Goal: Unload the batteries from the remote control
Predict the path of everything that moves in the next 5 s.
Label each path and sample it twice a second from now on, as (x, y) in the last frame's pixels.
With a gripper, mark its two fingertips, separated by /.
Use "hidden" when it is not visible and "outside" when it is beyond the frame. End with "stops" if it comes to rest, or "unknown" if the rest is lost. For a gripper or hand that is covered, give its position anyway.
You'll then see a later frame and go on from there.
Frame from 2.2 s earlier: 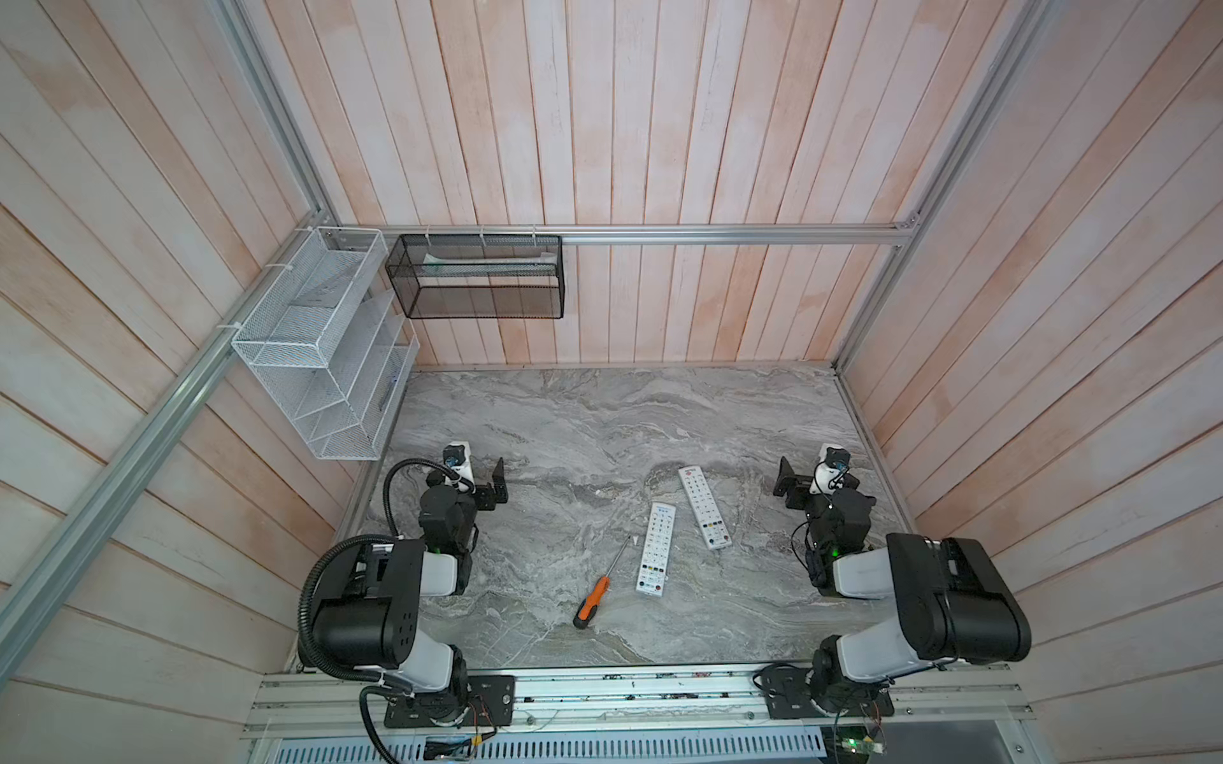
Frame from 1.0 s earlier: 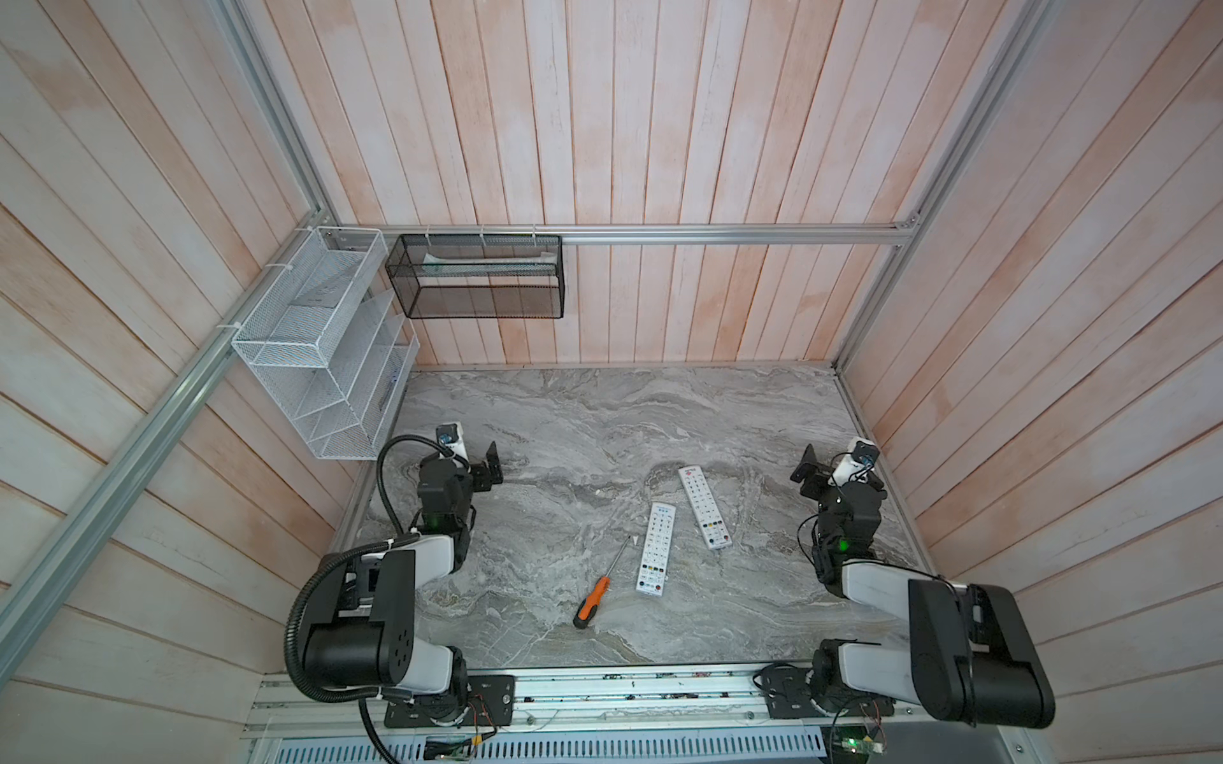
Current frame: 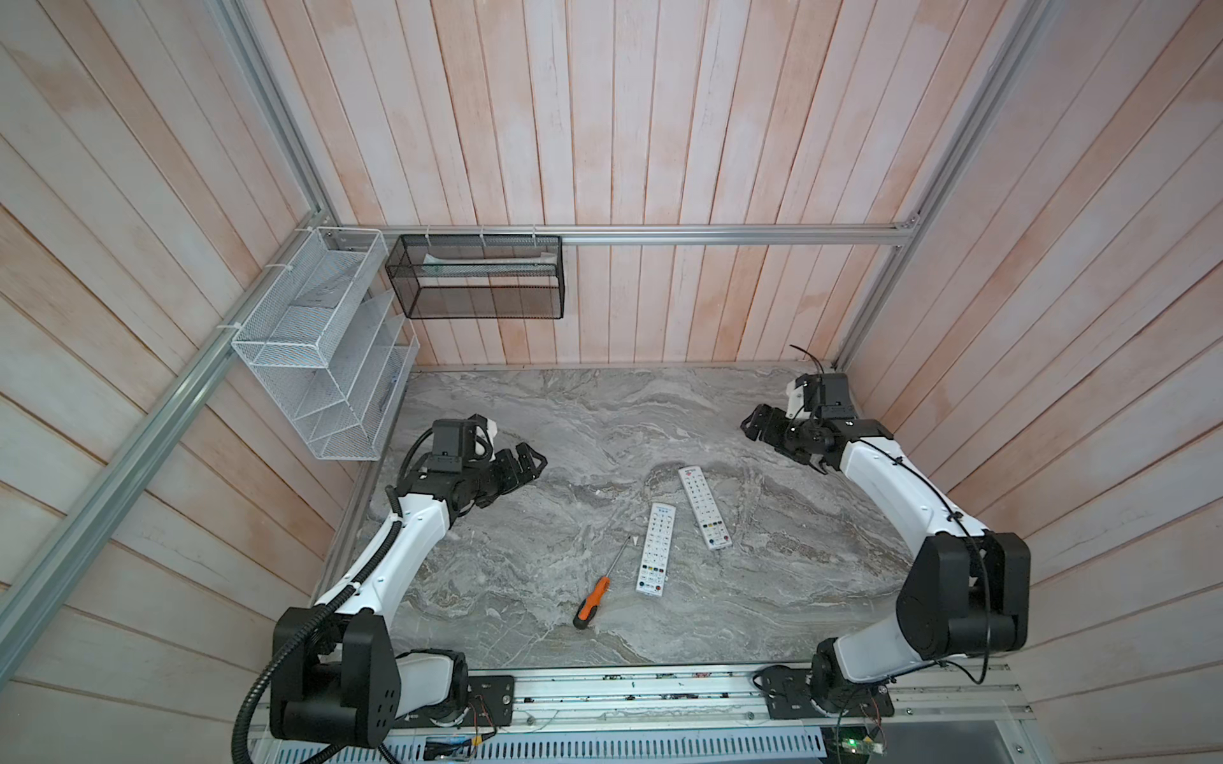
white remote control: (705, 506) (705, 506) (705, 506) (705, 507) (705, 505) (711, 484) (684, 457) (657, 449) (650, 443) (640, 439) (656, 446)
robot's left gripper: (508, 481)/(544, 461) (526, 485)/(558, 463) (535, 489)/(566, 467) (542, 487)/(573, 467) (547, 484)/(576, 462) (555, 475)/(582, 453) (607, 466)/(633, 450) (633, 459)/(655, 450) (644, 463)/(650, 462) (625, 462)/(632, 464) (621, 457)/(628, 463)
robot's right gripper: (745, 424)/(778, 441) (695, 454)/(729, 462) (675, 482)/(709, 485) (676, 484)/(706, 485) (681, 485)/(702, 485) (704, 450)/(724, 456) (685, 426)/(697, 444) (660, 412)/(670, 430) (660, 410)/(670, 428) (671, 387)/(693, 416) (652, 418)/(678, 444)

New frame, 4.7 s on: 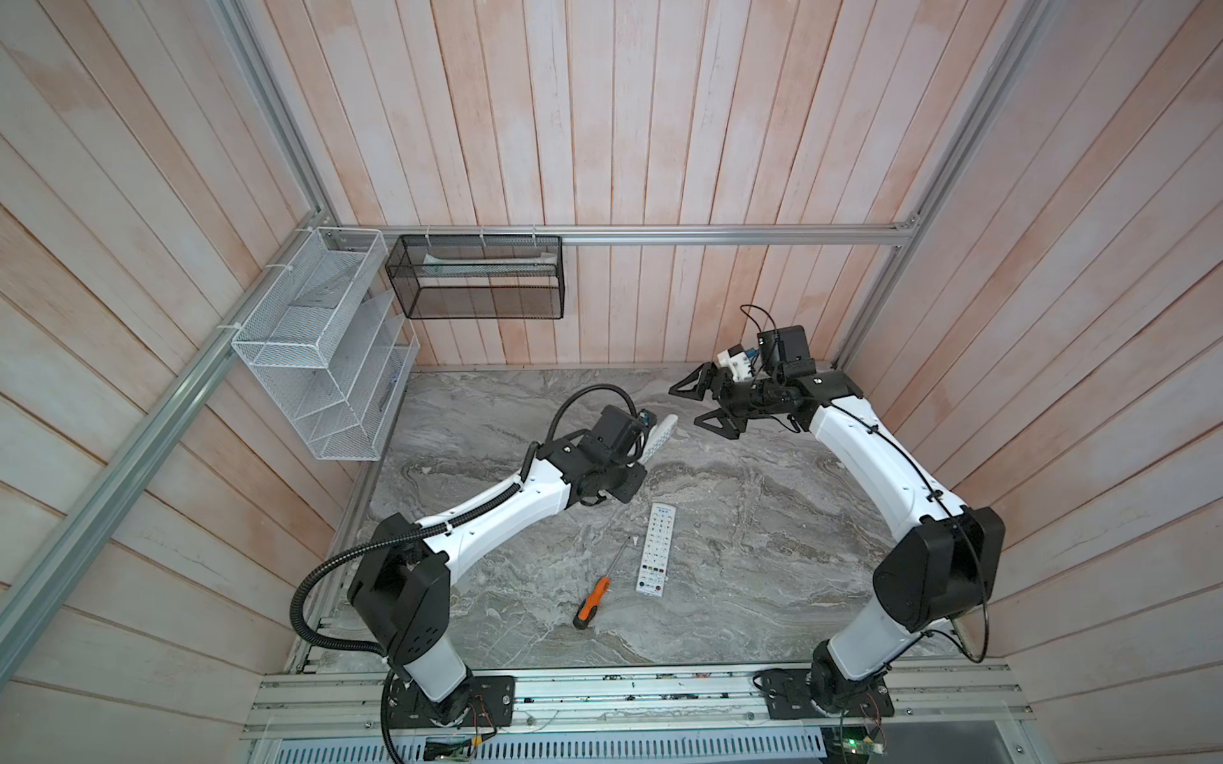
white remote control: (652, 445) (659, 447) (665, 451) (665, 451) (675, 415) (676, 399) (673, 402) (676, 399) (669, 406) (644, 431) (633, 447)
small white battery cover: hidden hidden hidden (680, 439) (695, 404) (697, 388) (694, 390) (697, 389) (691, 399) (666, 429) (656, 448)
robot's left gripper: (625, 467)/(632, 472) (623, 454)/(630, 460) (622, 458)/(630, 466) (606, 449)/(648, 479) (593, 443)/(613, 421) (632, 434)/(637, 402) (648, 412)/(650, 387) (657, 414)/(659, 398) (656, 410)/(657, 403) (611, 446)/(615, 441) (607, 463)/(612, 460)
robot's right gripper: (670, 391)/(694, 419) (652, 422)/(672, 444) (656, 423)/(663, 432) (678, 426)/(682, 434) (696, 391)/(697, 398) (702, 373)/(702, 380) (693, 380)/(694, 386) (701, 378)/(701, 385) (700, 381)/(702, 394) (715, 394)/(731, 417) (650, 438)/(676, 457)

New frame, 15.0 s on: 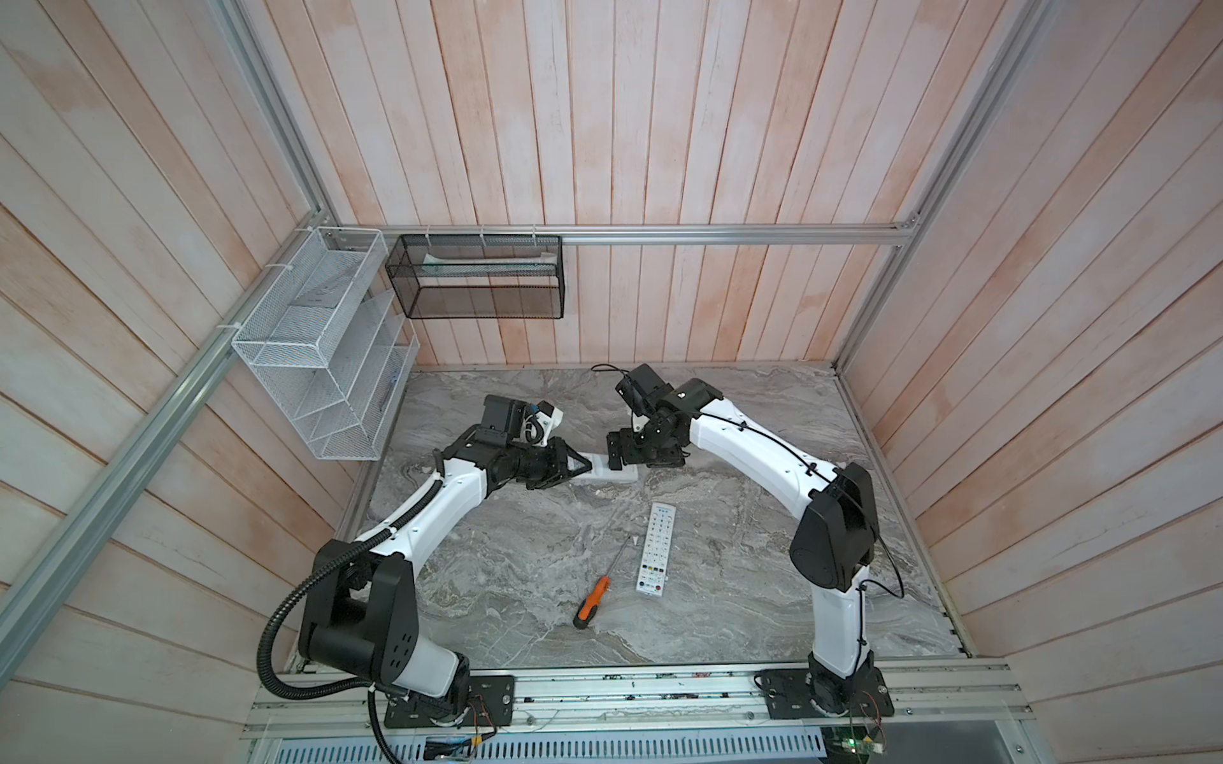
white remote control: (594, 466) (596, 469) (596, 471) (594, 473) (587, 475) (584, 471) (602, 471) (598, 482) (595, 493) stops
small white battery cover: (617, 466) (619, 470) (620, 474) (623, 477) (622, 488) (608, 513) stops
robot's left gripper: (586, 470)/(591, 467) (586, 471)/(592, 469) (587, 473)/(593, 471) (586, 476)/(592, 474) (581, 479)/(588, 477) (577, 474)/(583, 472) (589, 468)/(594, 465) (584, 483)/(588, 479) (570, 491)/(588, 475) (554, 497)/(582, 478) (563, 504)/(602, 502)
robot's right gripper: (611, 464)/(654, 462) (613, 467)/(657, 462) (614, 469)/(659, 463) (622, 467)/(667, 461) (628, 458)/(673, 453) (628, 458)/(669, 462) (661, 435)/(688, 453) (654, 447)/(681, 464) (652, 451)/(681, 468) (657, 461)/(690, 477) (652, 463)/(687, 479)

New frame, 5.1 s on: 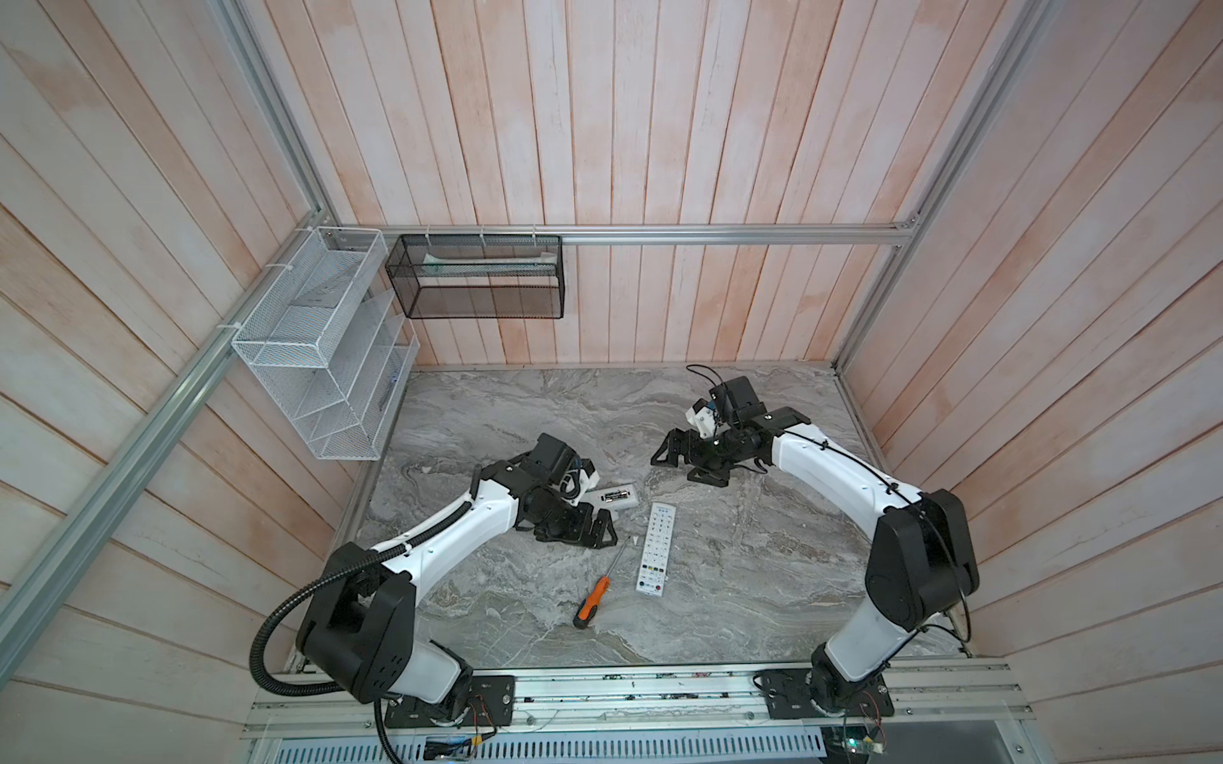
orange-handled screwdriver: (600, 588) (600, 588) (600, 588) (600, 590) (600, 538) (600, 478) (597, 422) (591, 389) stops
robot's left gripper: (575, 536)/(615, 541) (581, 579)/(614, 590) (583, 595)/(608, 605) (591, 596)/(603, 601) (600, 597)/(609, 601) (616, 527)/(625, 527) (597, 423)/(600, 417) (597, 394)/(599, 386) (602, 392)/(603, 385) stops
robot's right gripper: (653, 461)/(686, 477) (662, 469)/(696, 484) (667, 470)/(701, 485) (668, 470)/(701, 486) (669, 468)/(702, 484) (670, 434)/(699, 449) (664, 405)/(685, 422) (627, 407)/(644, 421) (616, 400)/(626, 411) (610, 405)/(616, 412) (612, 406)/(616, 410)

